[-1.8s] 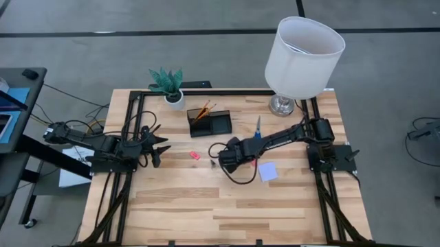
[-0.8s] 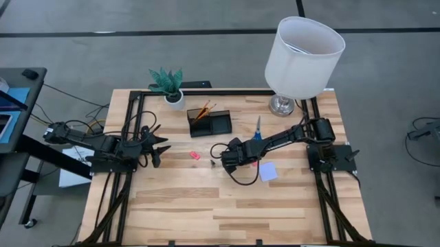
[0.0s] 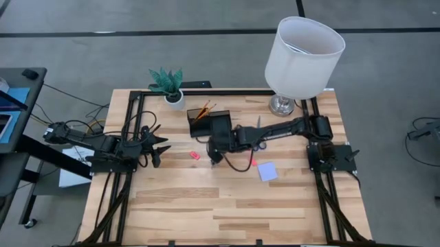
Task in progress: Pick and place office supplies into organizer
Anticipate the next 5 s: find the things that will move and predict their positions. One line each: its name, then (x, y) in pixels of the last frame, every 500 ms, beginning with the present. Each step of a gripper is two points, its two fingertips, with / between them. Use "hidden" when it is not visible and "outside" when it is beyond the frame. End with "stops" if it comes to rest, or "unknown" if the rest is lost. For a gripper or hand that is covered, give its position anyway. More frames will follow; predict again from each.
robot's left gripper: (168, 140)/(170, 146) (168, 140)/(170, 146) (168, 140)/(170, 146) (168, 140)/(170, 146) (168, 140)/(170, 146) (168, 140)/(170, 146) (168, 140)/(170, 146) (168, 140)/(170, 146) (168, 139)/(170, 146) (167, 135)/(170, 140) (173, 148)/(174, 154)
robot's right gripper: (221, 143)/(222, 142) (205, 125)/(205, 125) (199, 122)/(199, 122) (192, 131)/(193, 131) (193, 126)/(193, 126) (194, 127)/(197, 123) (228, 142)/(231, 138) (256, 145)/(258, 141) (265, 150)/(268, 147) (270, 148)/(273, 145) (268, 146)/(272, 143)

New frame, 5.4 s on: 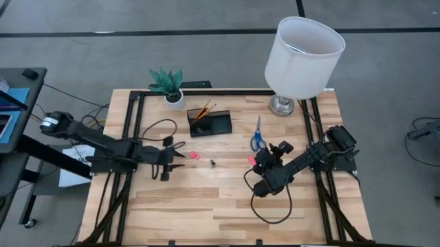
robot's left gripper: (185, 157)/(185, 165) (196, 160)/(193, 167) (205, 161)/(200, 166) (212, 156)/(206, 161) (211, 156)/(205, 160) (213, 158)/(207, 162) (215, 160)/(209, 163) (215, 160)/(209, 163) (215, 161)/(209, 164) (215, 163)/(209, 166) (212, 164)/(212, 164)

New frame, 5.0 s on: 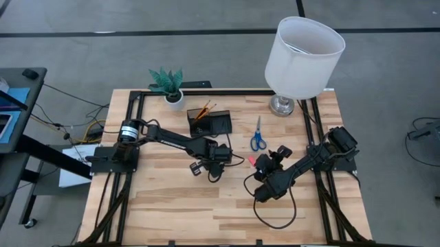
robot's left gripper: (212, 164)/(212, 164) (209, 157)/(209, 157) (208, 139)/(208, 139) (200, 124)/(200, 124) (199, 120)/(199, 120) (196, 117)/(195, 119) (196, 118)/(195, 121) (203, 124)/(203, 127) (187, 145)/(187, 148) (188, 152)/(188, 153) (191, 153)/(190, 155)

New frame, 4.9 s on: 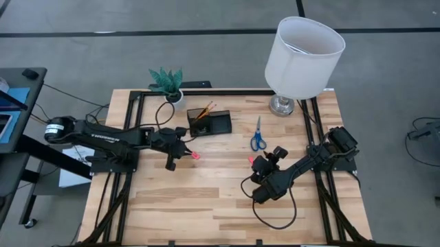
robot's left gripper: (192, 153)/(191, 154) (193, 149)/(191, 156) (196, 153)/(194, 160) (195, 152)/(193, 159) (195, 152)/(192, 159) (200, 156)/(197, 163) (198, 158)/(196, 164) (196, 158)/(194, 165) stops

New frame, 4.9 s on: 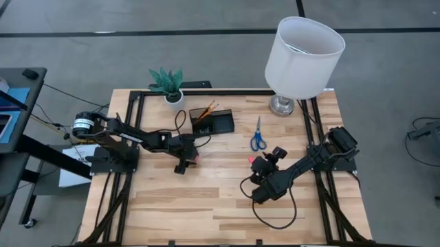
robot's left gripper: (195, 155)/(193, 163) (192, 156)/(190, 165) (190, 157)/(188, 165) (190, 162)/(189, 163) (189, 163)/(189, 163) (188, 161)/(188, 161) (189, 161)/(189, 161) (183, 170)/(183, 170) (183, 171)/(183, 171) (188, 171)/(187, 173) (189, 159)/(186, 166)

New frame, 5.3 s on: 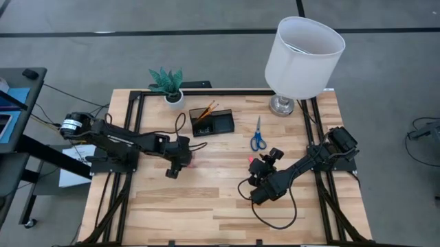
pink eraser: (189, 162) (189, 162) hidden hidden hidden hidden hidden (203, 128) stops
robot's left gripper: (189, 158)/(186, 166) (189, 162)/(186, 169) (189, 164)/(189, 165) (198, 151)/(198, 151) (200, 128)/(200, 128) (202, 128)/(202, 129) (201, 122)/(201, 129) (196, 130)/(196, 139) (202, 146)/(202, 155) (193, 156)/(189, 166) (186, 161)/(181, 172)
robot's right gripper: (257, 158)/(260, 155) (257, 158)/(260, 155) (257, 158)/(260, 155) (257, 158)/(260, 155) (257, 158)/(260, 155) (257, 159)/(259, 155) (257, 159)/(259, 155) (256, 158)/(259, 154) (259, 148)/(262, 146) (261, 146)/(264, 145) (266, 154)/(268, 153)

